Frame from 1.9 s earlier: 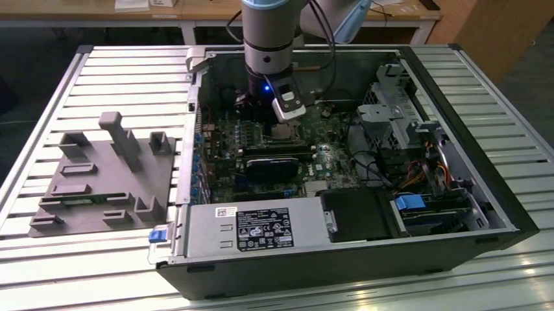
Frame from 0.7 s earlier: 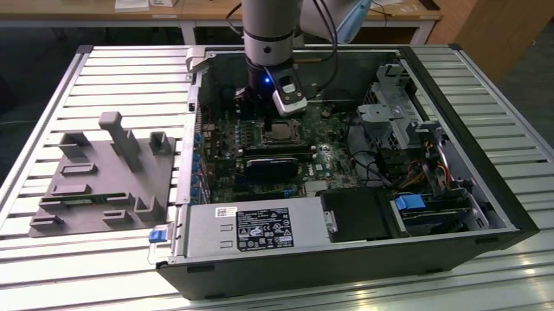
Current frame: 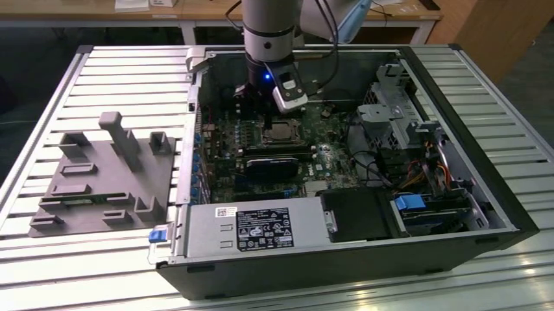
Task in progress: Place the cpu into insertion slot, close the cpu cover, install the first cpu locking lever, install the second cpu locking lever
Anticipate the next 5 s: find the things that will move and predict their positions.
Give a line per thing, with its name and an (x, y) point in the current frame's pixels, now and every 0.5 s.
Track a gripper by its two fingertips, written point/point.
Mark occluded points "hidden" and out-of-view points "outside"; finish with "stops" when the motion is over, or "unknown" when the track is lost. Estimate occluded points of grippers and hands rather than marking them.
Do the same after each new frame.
gripper: (270, 130)/(270, 130) (274, 129)/(274, 129) (281, 129)/(281, 129) (282, 129)/(282, 129) (283, 126)/(283, 126) (283, 125)/(283, 125) (283, 125)/(283, 125) (282, 125)/(282, 125) (279, 126)/(279, 126) (274, 126)/(274, 126) (266, 126)/(266, 126)

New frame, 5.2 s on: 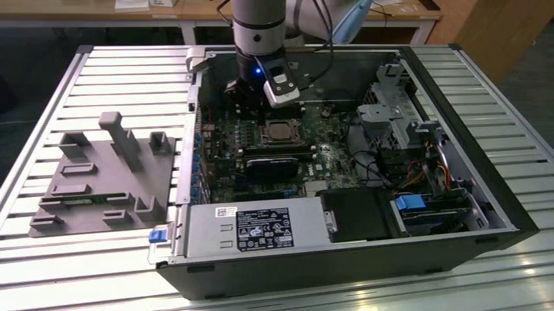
metal CPU locking lever: (248, 121) (248, 120) (249, 118) (250, 116) (255, 112) (258, 110) (258, 110) (261, 110) (269, 112) (275, 113) (276, 113)
gripper: (263, 126)/(263, 126) (259, 126)/(259, 126) (258, 122)/(258, 122) (257, 120)/(257, 120) (255, 115)/(254, 115) (253, 109)/(253, 109) (252, 106)/(252, 106) (255, 106)/(255, 106) (262, 106)/(262, 106) (271, 105)/(271, 105) (272, 105)/(271, 105)

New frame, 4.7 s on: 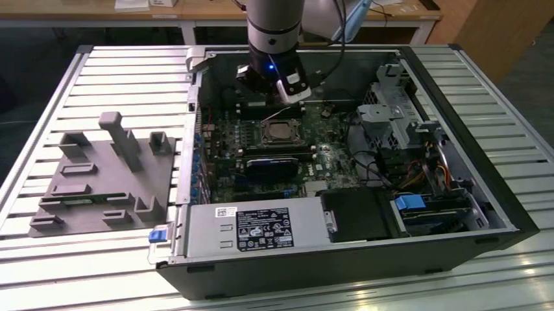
gripper: (272, 105)/(271, 105) (272, 105)/(272, 105) (275, 106)/(275, 106) (281, 105)/(280, 105) (283, 106)/(283, 106) (282, 109)/(282, 109) stops

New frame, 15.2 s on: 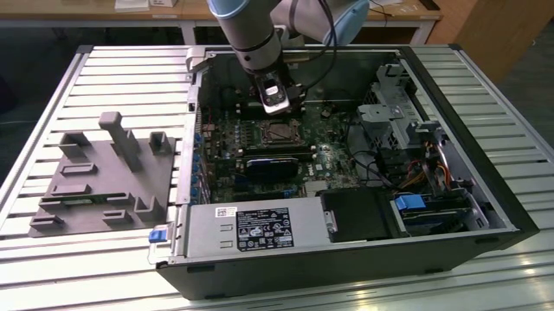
gripper: (288, 120)/(288, 120) (288, 121)/(288, 121) (288, 121)/(288, 121) (288, 117)/(288, 117) (289, 113)/(289, 113) (289, 109)/(289, 109) (289, 109)/(289, 109) (285, 111)/(285, 111) (281, 113)/(281, 113) stops

